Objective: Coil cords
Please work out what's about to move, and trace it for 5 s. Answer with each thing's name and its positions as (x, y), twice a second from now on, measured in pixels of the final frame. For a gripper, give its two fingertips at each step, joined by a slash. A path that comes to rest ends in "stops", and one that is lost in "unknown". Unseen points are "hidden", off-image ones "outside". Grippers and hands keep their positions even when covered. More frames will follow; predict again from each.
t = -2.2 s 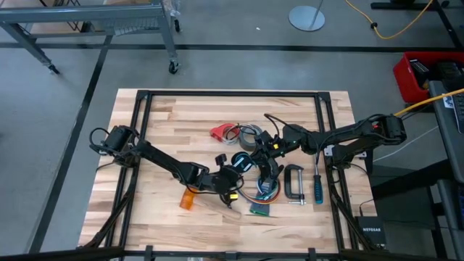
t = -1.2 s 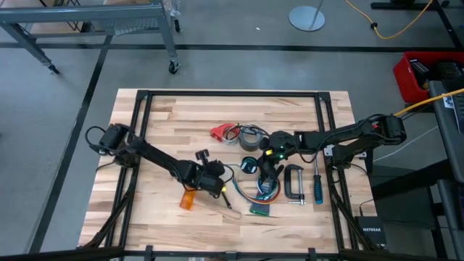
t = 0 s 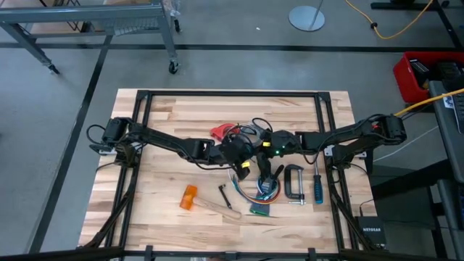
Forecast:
black and teal tape measure: (246, 151) hidden (241, 151) (246, 165) (250, 166) (252, 171) stops
robot's left gripper: (252, 157)/(252, 157) (253, 160)/(254, 160) (241, 168)/(241, 168) (233, 168)/(233, 168) (239, 161)/(239, 161) (243, 164)/(243, 164) (246, 170)/(246, 170) (245, 170)/(245, 170) (242, 169)/(243, 172) stops
robot's right gripper: (249, 151)/(249, 151) (245, 143)/(245, 142) (245, 151)/(245, 151) (252, 167)/(252, 167) (255, 171)/(255, 171) stops

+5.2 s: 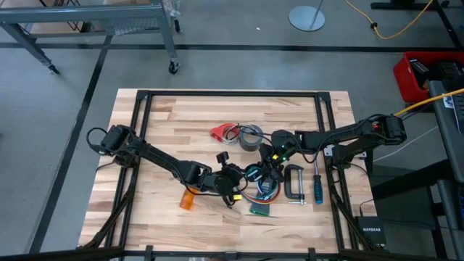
black and teal tape measure: (254, 173) (256, 174) (248, 169) (234, 159) (208, 144) (190, 139) (196, 149) (203, 155) (207, 155) (209, 150) (210, 152)
robot's left gripper: (245, 169)/(246, 172) (250, 170)/(251, 173) (249, 170)/(249, 170) (233, 159)/(233, 159) (203, 143)/(203, 143) (180, 136)/(180, 136) (193, 151)/(193, 151) (200, 158)/(200, 158) (205, 159)/(205, 159) stops
robot's right gripper: (254, 173)/(254, 173) (253, 173)/(253, 173) (253, 173)/(252, 172) (255, 176)/(254, 174) (256, 176)/(255, 174) (277, 164)/(276, 162) (303, 143)/(302, 140) (301, 147)/(300, 145) stops

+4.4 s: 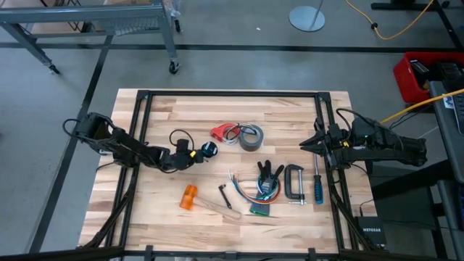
black and teal tape measure: (209, 150) (210, 152) (210, 152) (210, 152) (213, 152) (222, 154) stops
robot's left gripper: (204, 155)/(204, 155) (205, 156)/(205, 156) (204, 157)/(206, 157) (203, 160)/(205, 160) (195, 162)/(199, 163) (192, 165)/(195, 167) (185, 147)/(188, 150) (177, 138)/(179, 142) (180, 148)/(180, 153) (177, 153)/(176, 159) (181, 140)/(181, 145)
robot's right gripper: (300, 149)/(299, 146) (300, 149)/(299, 146) (300, 149)/(299, 146) (300, 149)/(299, 146) (300, 149)/(299, 146) (300, 151)/(299, 148) (304, 148)/(303, 146) (309, 148)/(307, 145) (322, 145)/(321, 142) (316, 142)/(316, 139) (297, 149)/(297, 146)

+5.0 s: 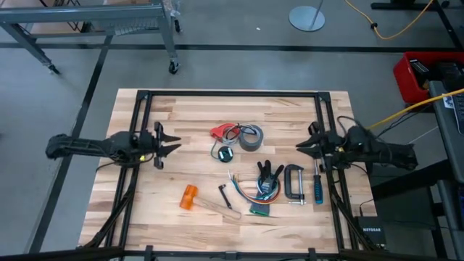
robot's right gripper: (297, 149)/(297, 146) (288, 153)/(287, 151) (285, 151)/(285, 148) stops

